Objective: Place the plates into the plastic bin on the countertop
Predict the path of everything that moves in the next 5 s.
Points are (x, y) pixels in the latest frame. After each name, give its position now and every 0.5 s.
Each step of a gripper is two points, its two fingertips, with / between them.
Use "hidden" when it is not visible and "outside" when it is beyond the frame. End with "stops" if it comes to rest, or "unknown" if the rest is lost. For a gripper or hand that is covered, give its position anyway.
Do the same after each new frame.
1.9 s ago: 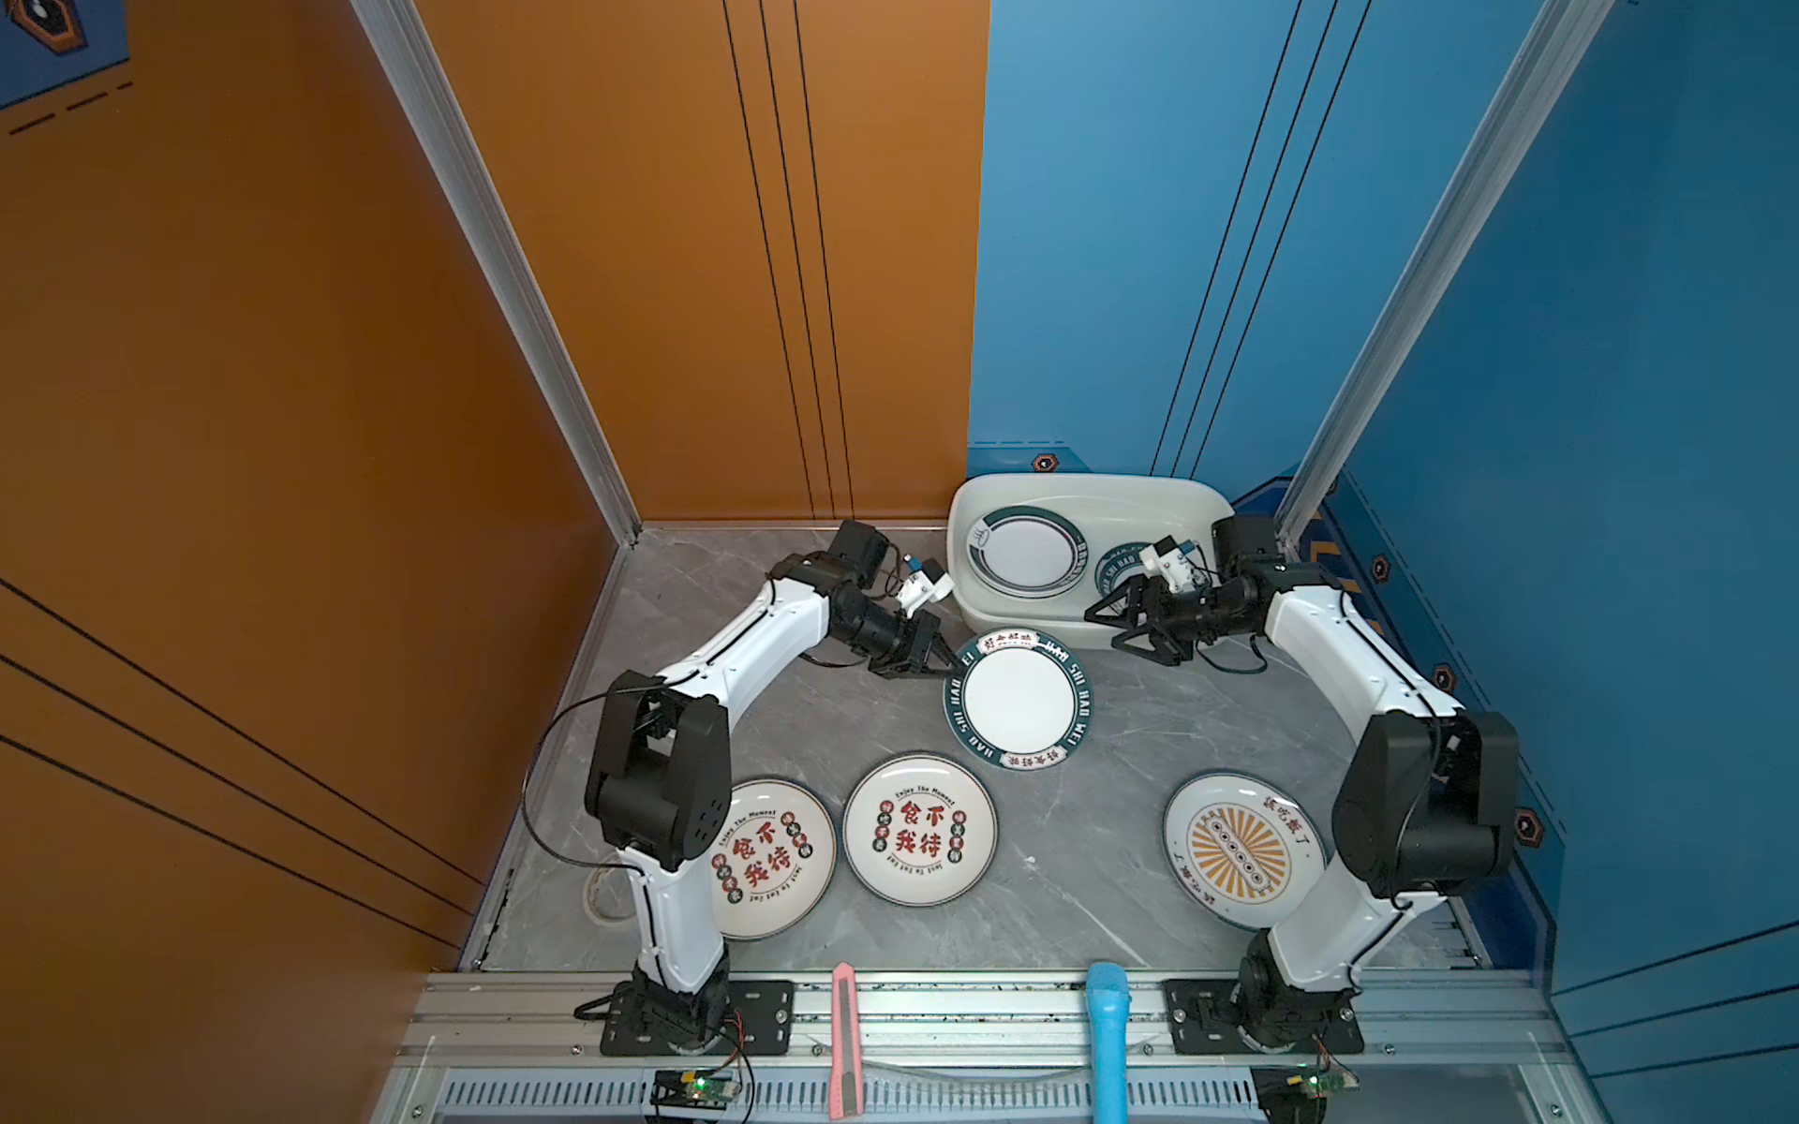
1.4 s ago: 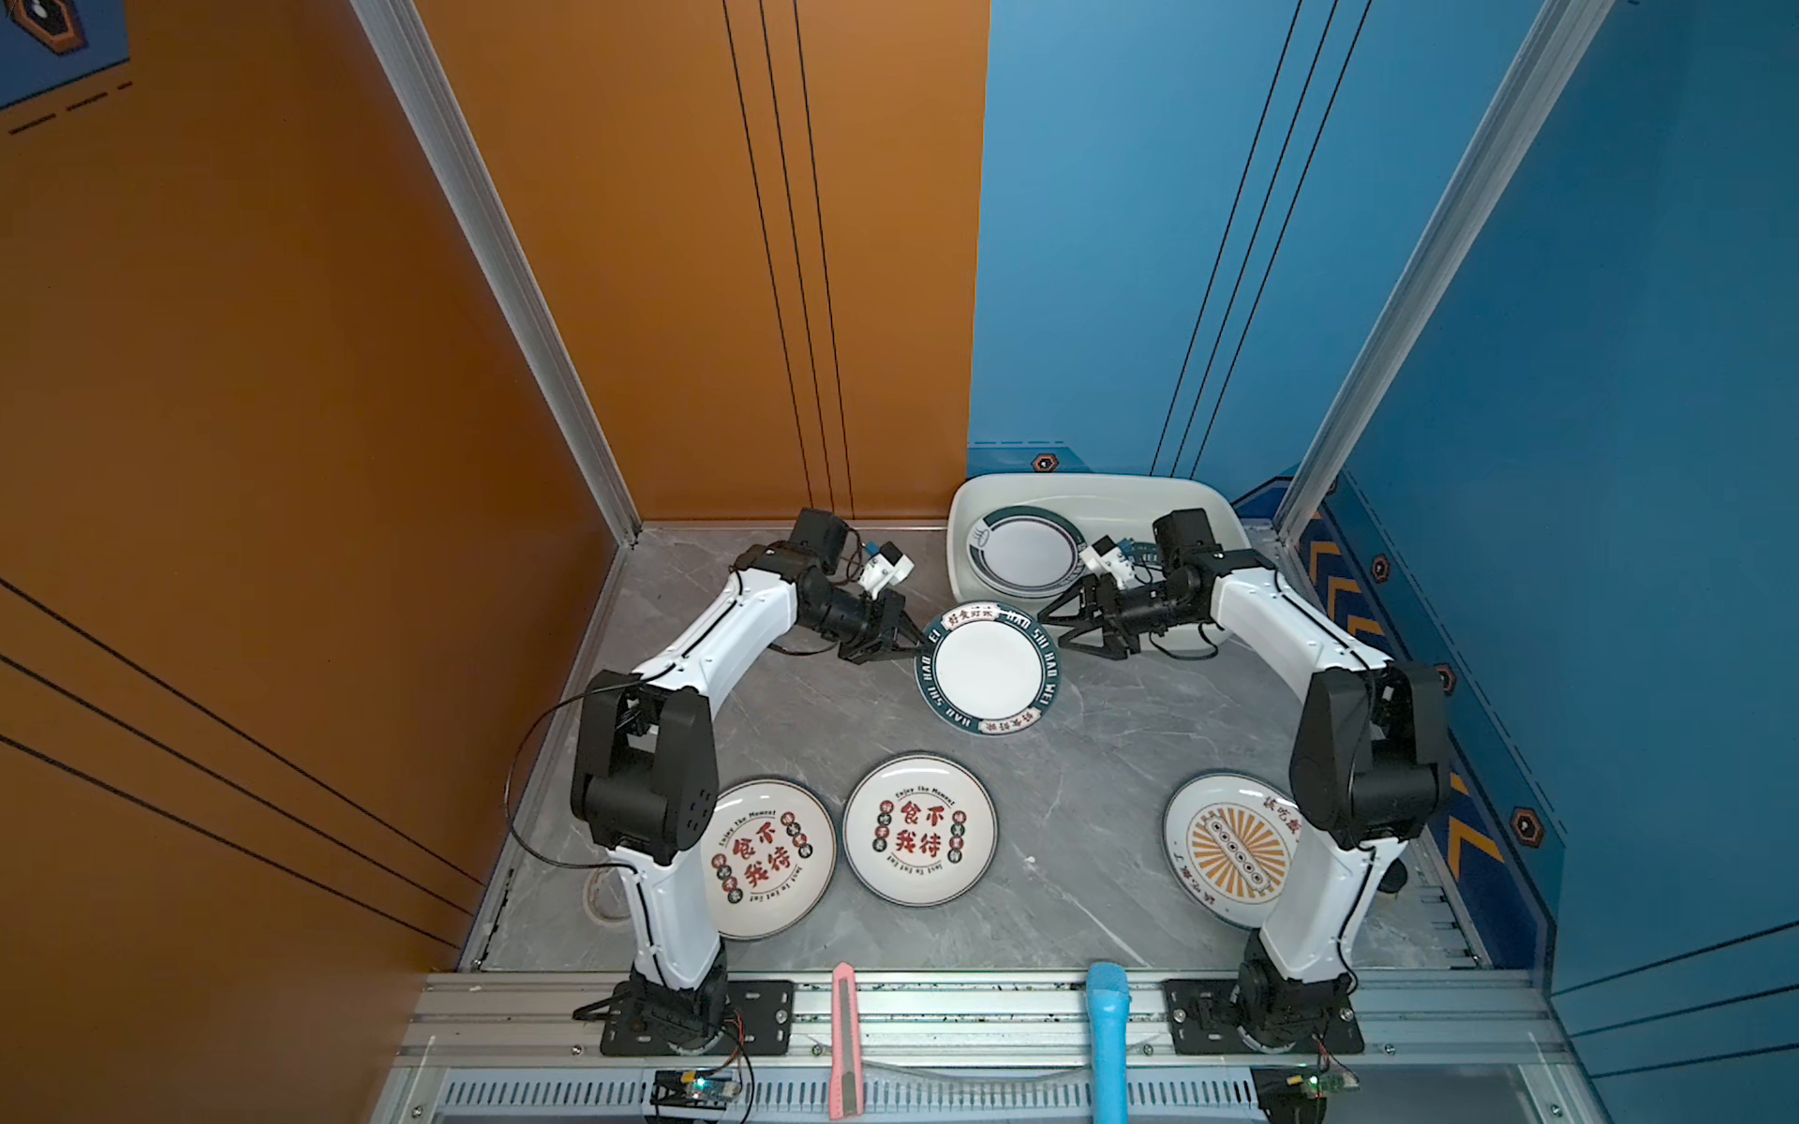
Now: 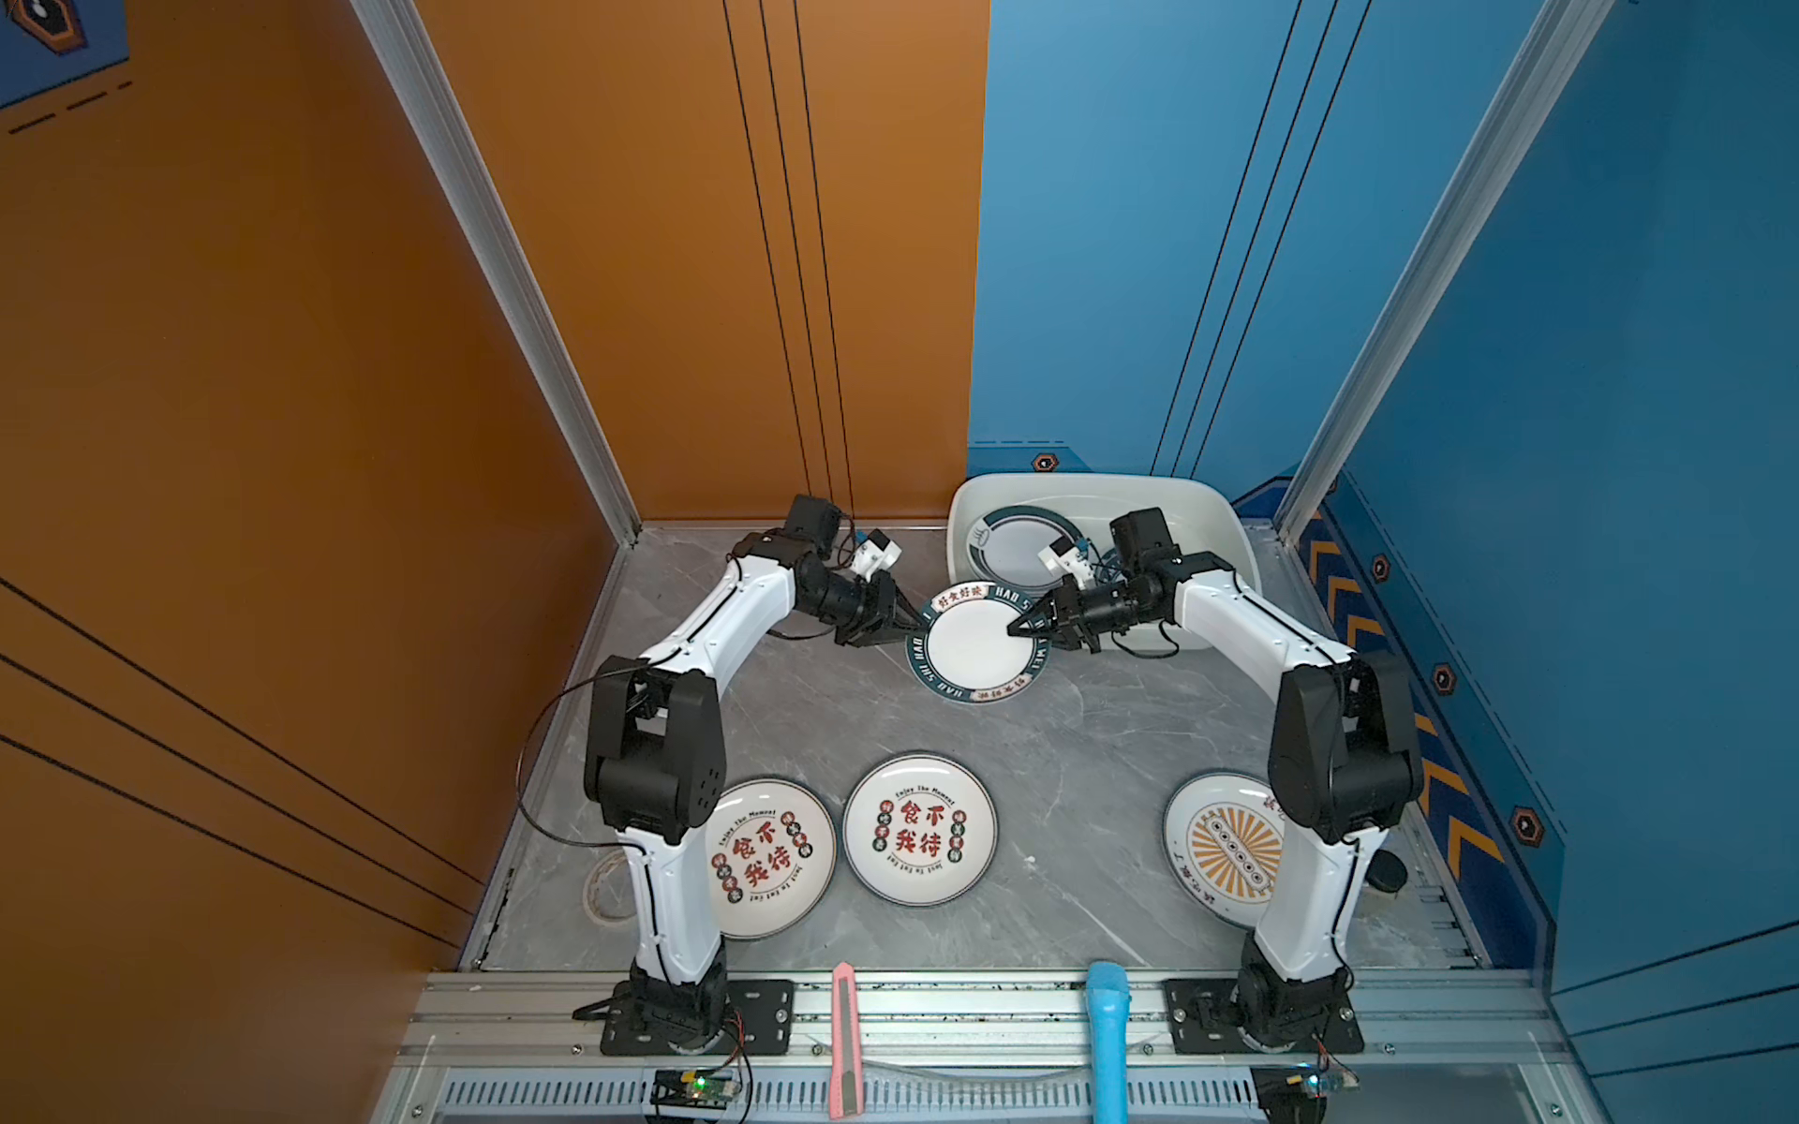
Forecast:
white plate with green lettered rim: (978, 641) (975, 615) (1022, 564) (1102, 542) (1157, 540) (1161, 557) (1166, 573) (1164, 584) stops
robot's left gripper: (922, 634)/(930, 629) (899, 647)/(938, 622) (872, 646)/(918, 626) (822, 653)/(870, 629) (813, 656)/(860, 631) (805, 656)/(851, 630) (805, 656)/(850, 629) (806, 656)/(851, 629) (808, 665)/(853, 640) (804, 701)/(854, 686) (843, 732)/(894, 735)
robot's right gripper: (1009, 632)/(1010, 635) (1008, 608)/(1010, 610) (1050, 561)/(1052, 563) (1161, 514)/(1163, 517) (1187, 548)/(1189, 551) (1192, 561)/(1194, 564) (1190, 571)/(1193, 574) (1185, 590)/(1194, 602) (1184, 594)/(1202, 616) (1204, 592)/(1224, 615) (1215, 552)/(1236, 575)

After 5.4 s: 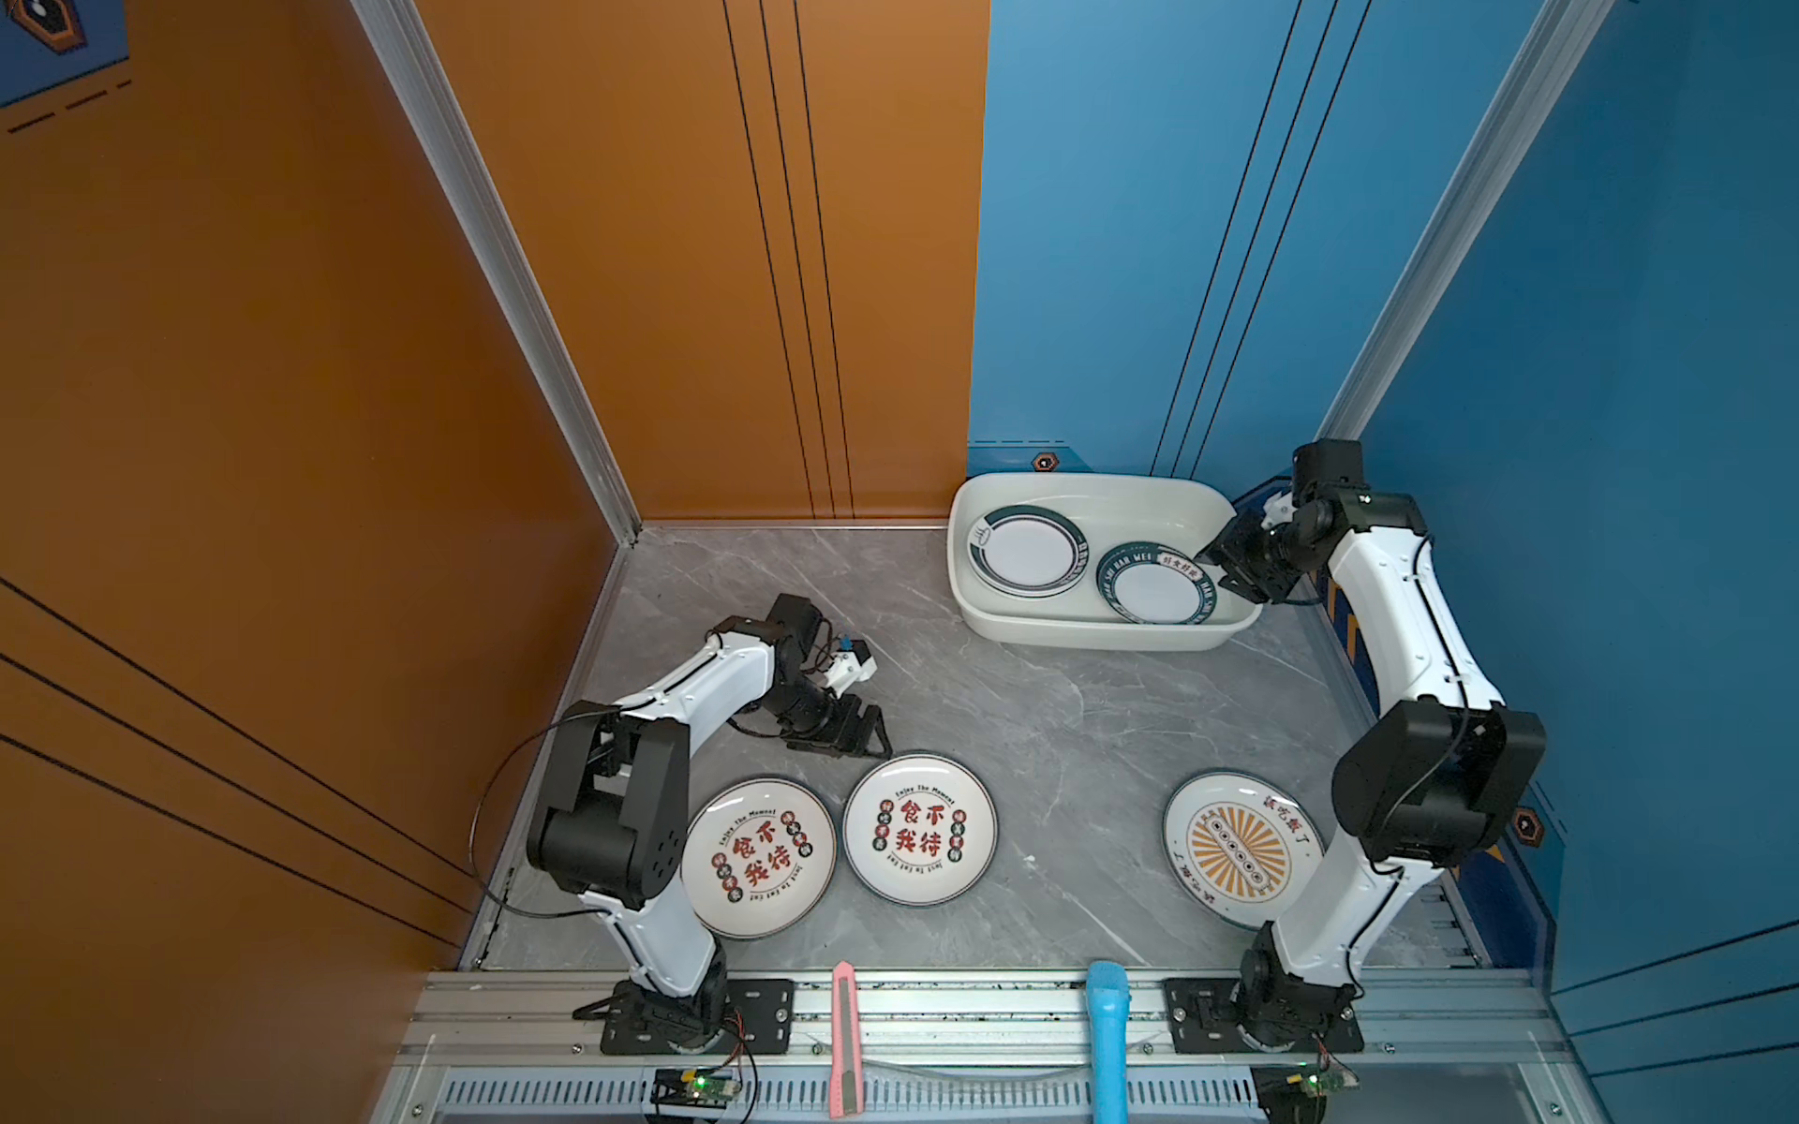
white plate with red characters: (919, 829) (919, 829) (919, 829) (919, 829) (919, 829) (927, 802) (940, 757) (953, 712) (950, 674) (930, 663) (922, 669)
robot's left gripper: (844, 752)/(889, 757) (845, 753)/(888, 758) (844, 708)/(886, 705) (814, 709)/(852, 697) (811, 712)/(848, 698) (807, 714)/(844, 699) (808, 714)/(845, 699) (821, 717)/(855, 700) (849, 702)/(877, 687) (868, 675)/(887, 661) (887, 668)/(892, 664)
robot's right gripper: (1196, 559)/(1220, 582) (1084, 657)/(1110, 673) (1000, 747)/(1024, 754) (975, 786)/(995, 790) (976, 802)/(986, 804) (973, 804)/(976, 804) (978, 786)/(980, 787) (1018, 709)/(1020, 710) (1014, 669)/(1016, 670) (993, 663)/(995, 664) (985, 667)/(987, 668)

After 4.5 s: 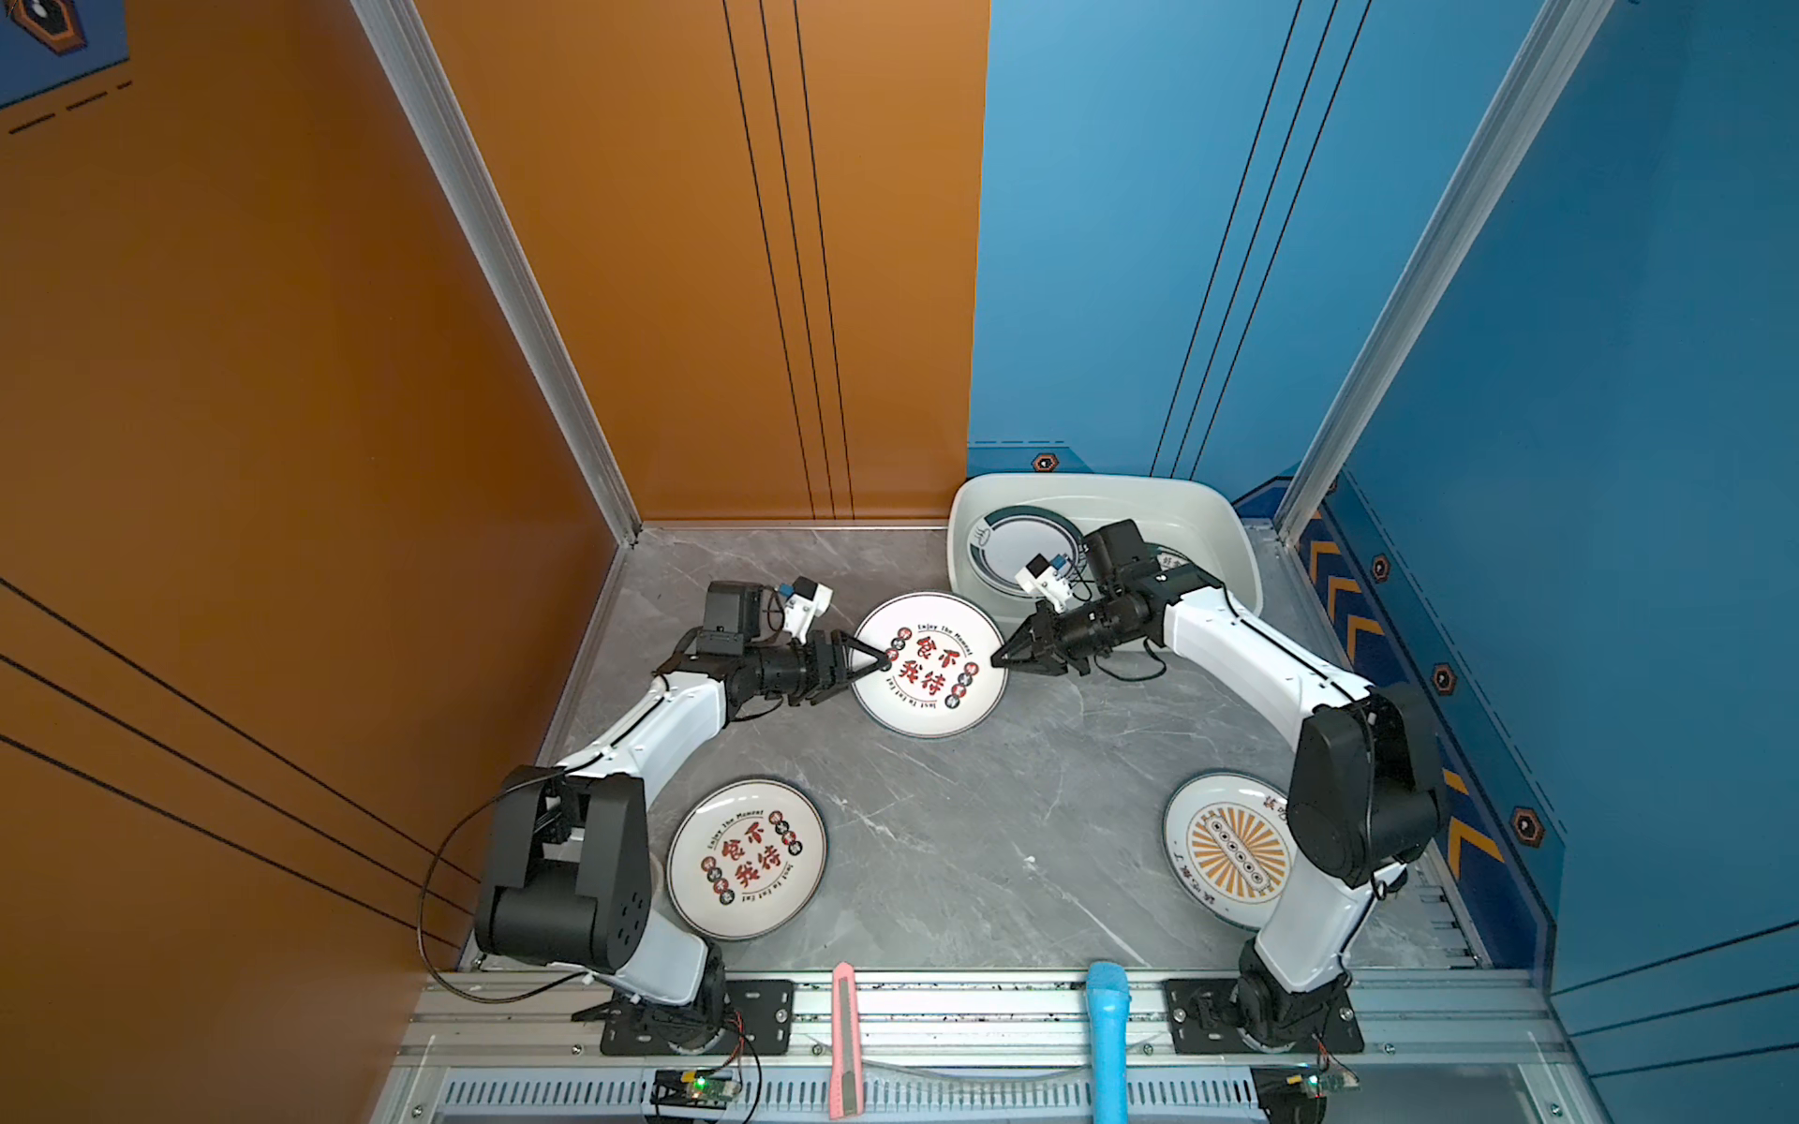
white plate with red characters: (930, 663) (922, 669) (922, 666) (921, 661) (921, 653) (944, 619) (1001, 556) (1019, 553) (1037, 550) stops
robot's left gripper: (868, 675)/(887, 661) (887, 668)/(892, 664) (887, 664)/(891, 661) (889, 661)/(891, 659) (887, 657)/(890, 654) (884, 653)/(910, 633) (847, 659)/(885, 635) (796, 653)/(835, 624) stops
robot's right gripper: (993, 663)/(995, 664) (985, 667)/(987, 668) (971, 655)/(982, 665) (943, 654)/(954, 665) (943, 653)/(947, 657) (972, 616)/(974, 619) (1035, 549)/(1039, 552) (1086, 547)/(1089, 552) (1082, 556)/(1085, 561) (1071, 555)/(1077, 566) (1057, 557)/(1070, 579)

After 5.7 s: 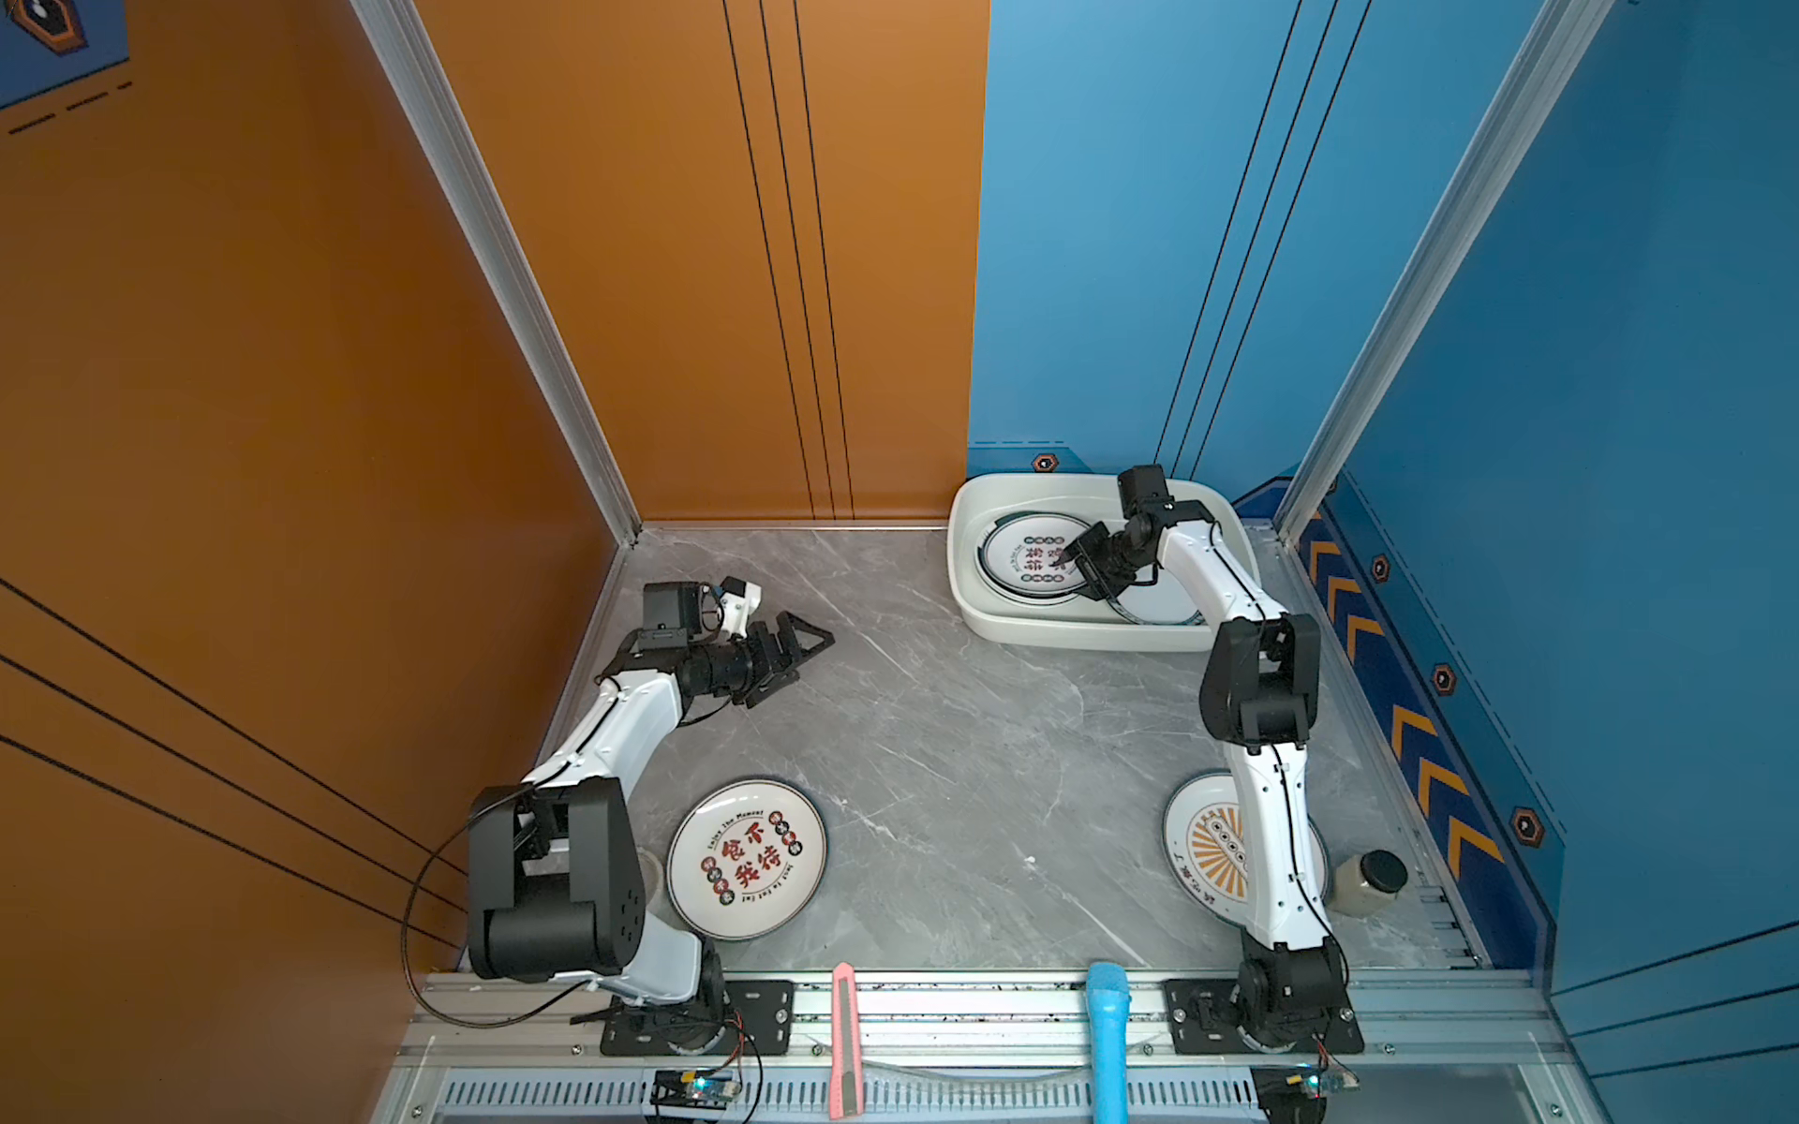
white plate with red characters: (748, 857) (748, 857) (748, 857) (748, 857) (748, 857) (748, 857) (747, 857) (760, 831) (805, 746) (837, 683) (847, 655)
robot's left gripper: (796, 672)/(831, 639) (797, 680)/(831, 648) (745, 672)/(778, 635) (718, 697)/(748, 652) (722, 706)/(751, 660) (723, 705)/(752, 660) (727, 714)/(755, 668) (731, 718)/(759, 672) (734, 723)/(762, 677) (749, 712)/(769, 668) (788, 688)/(804, 658)
robot's right gripper: (1057, 564)/(1072, 588) (1069, 563)/(1088, 587) (1008, 558)/(1031, 577) (852, 705)/(879, 709) (824, 783)/(851, 783) (812, 824)/(838, 823) (809, 836)/(822, 836) (808, 829)/(810, 829) (867, 735)/(869, 736) (914, 665)/(916, 666) (909, 658)/(911, 659)

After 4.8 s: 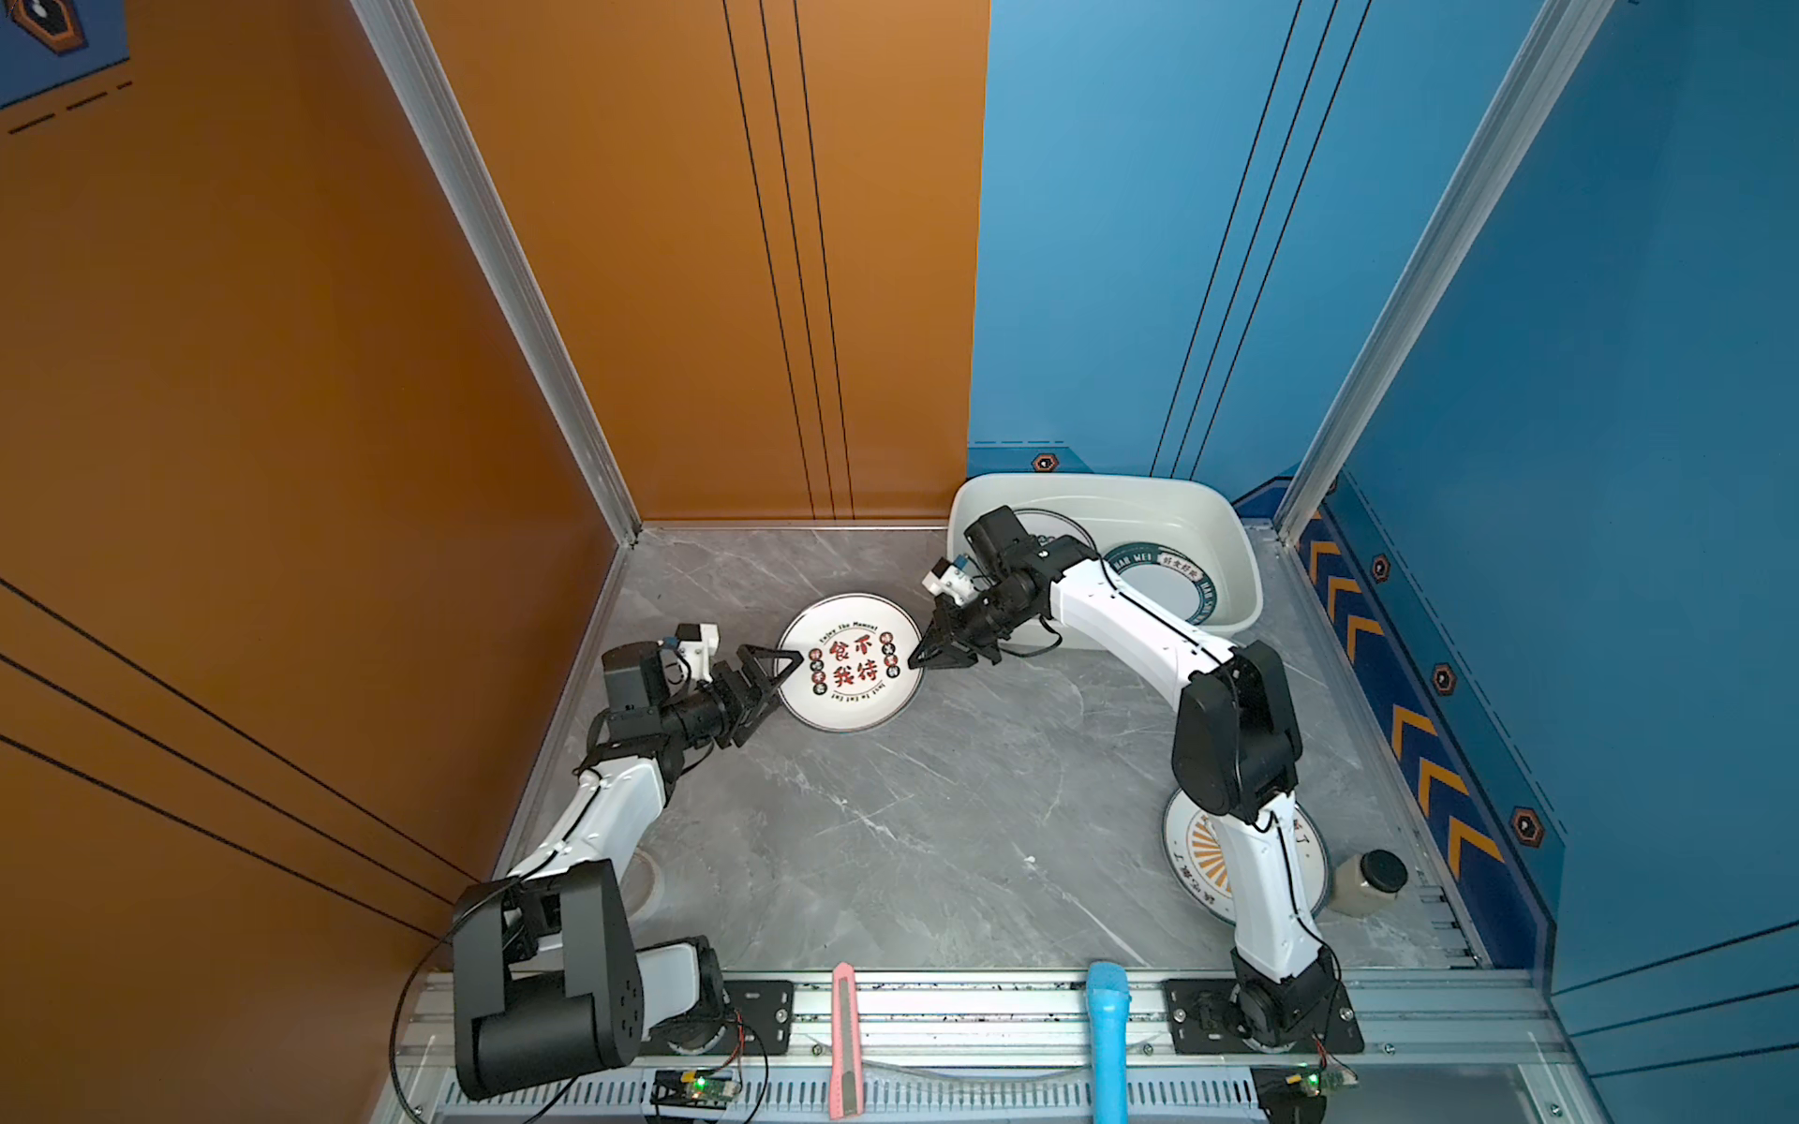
white plate with red characters: (849, 660) (843, 646) (849, 641) (866, 627) (871, 604) (939, 576) (991, 570) (1044, 563) stops
robot's left gripper: (777, 697)/(799, 658) (803, 668)/(810, 654) (818, 647)/(820, 643) (835, 632)/(837, 627) (842, 618)/(847, 604) (835, 628)/(856, 591) (806, 639)/(847, 610) (798, 662)/(841, 632) stops
robot's right gripper: (912, 664)/(914, 665) (908, 652)/(910, 654) (907, 647)/(915, 653) (891, 619)/(904, 633) (900, 597)/(903, 602) (969, 571)/(972, 576) (1082, 534)/(1085, 539) (1081, 559)/(1084, 564) (1079, 554)/(1086, 566) (1076, 549)/(1091, 572) (1073, 556)/(1089, 581)

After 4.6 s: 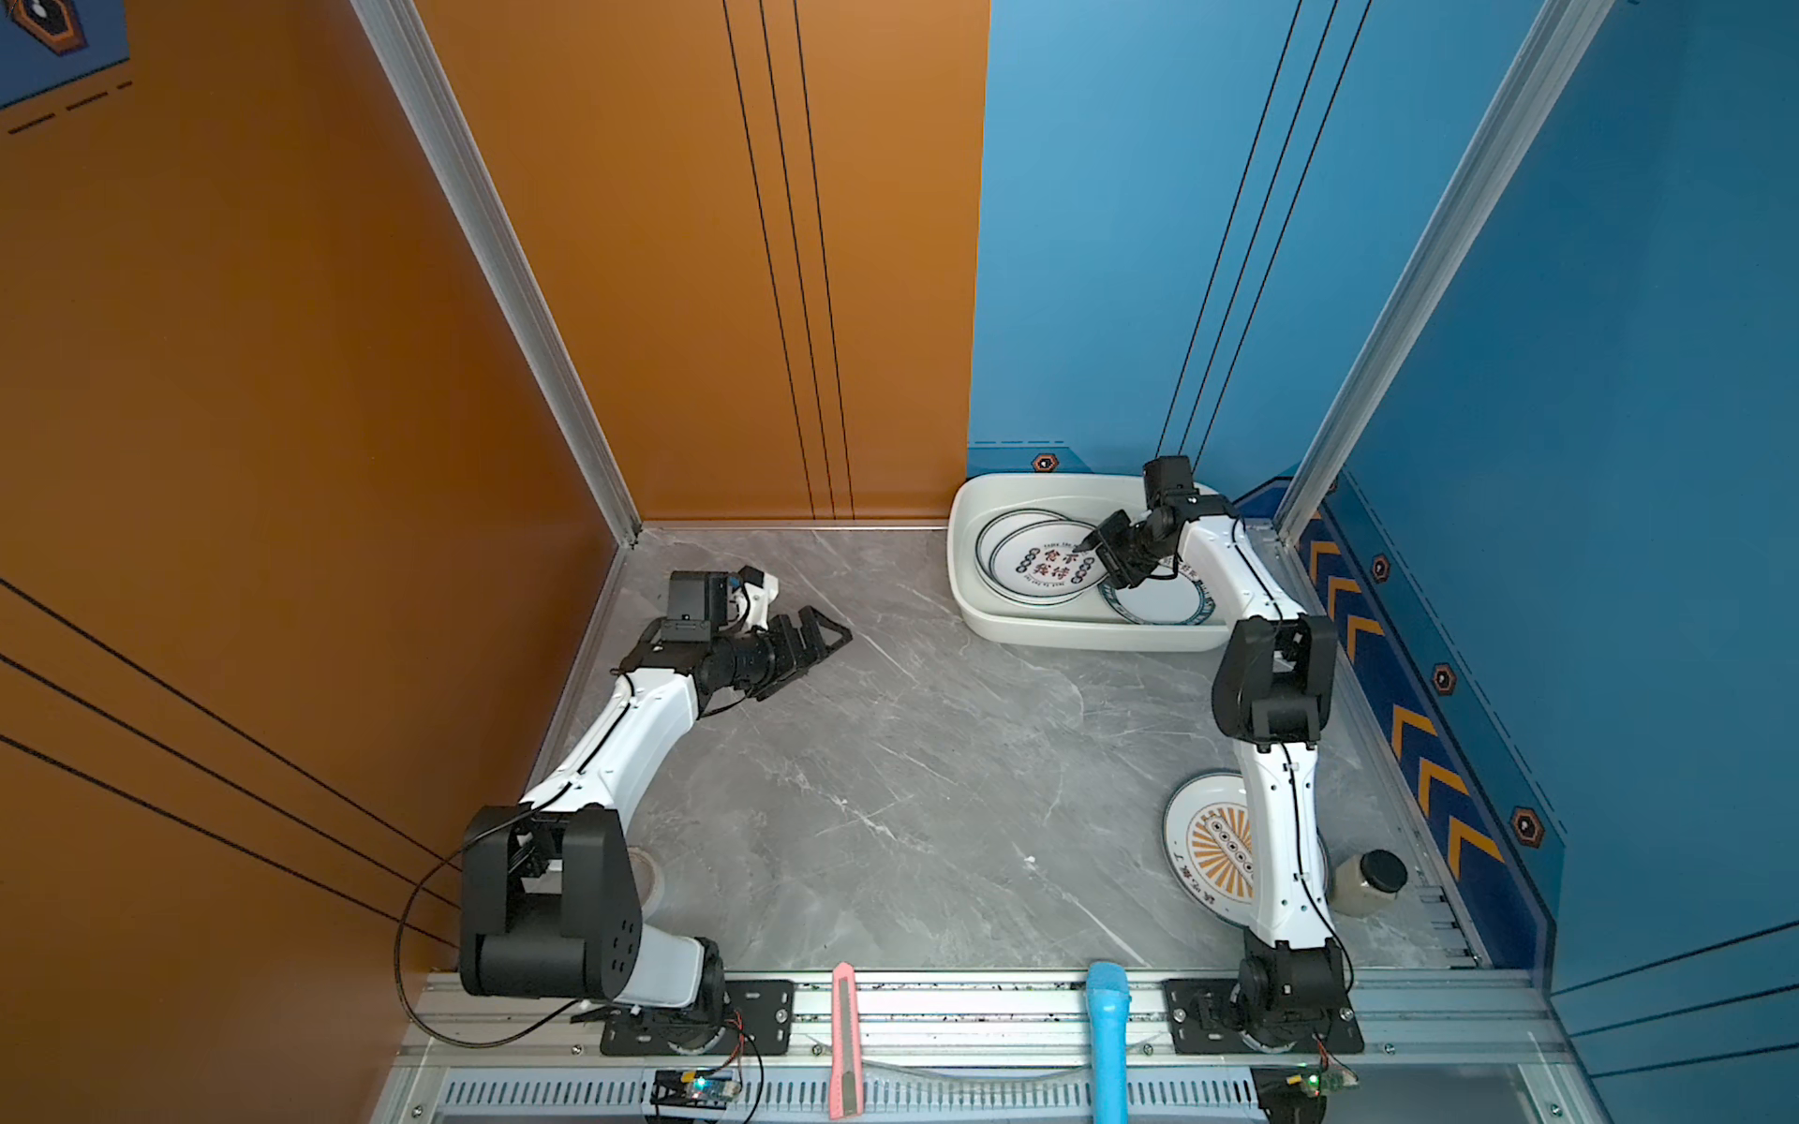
white plate with orange sunburst: (1248, 849) (1248, 849) (1248, 849) (1248, 849) (1248, 849) (1248, 849) (1248, 849) (1248, 849) (1230, 842) (1203, 832) (1091, 717)
robot's left gripper: (807, 666)/(850, 636) (810, 666)/(852, 637) (813, 664)/(855, 635) (868, 654)/(913, 633) (1039, 700)/(1089, 698) (1113, 765)/(1165, 766) (1155, 800)/(1196, 801) (1172, 814)/(1191, 816) (1168, 816)/(1175, 817) (1135, 795)/(1138, 794) (1017, 701)/(1019, 700)
robot's right gripper: (1076, 550)/(1092, 574) (1072, 557)/(1089, 582) (1083, 581)/(1103, 605) (1102, 539)/(1122, 564) (1212, 530)/(1234, 560) (1276, 601)/(1298, 635) (1272, 619)/(1295, 654) (1273, 626)/(1296, 661) (1271, 630)/(1294, 665) (1263, 624)/(1286, 659) (1176, 574)/(1198, 603)

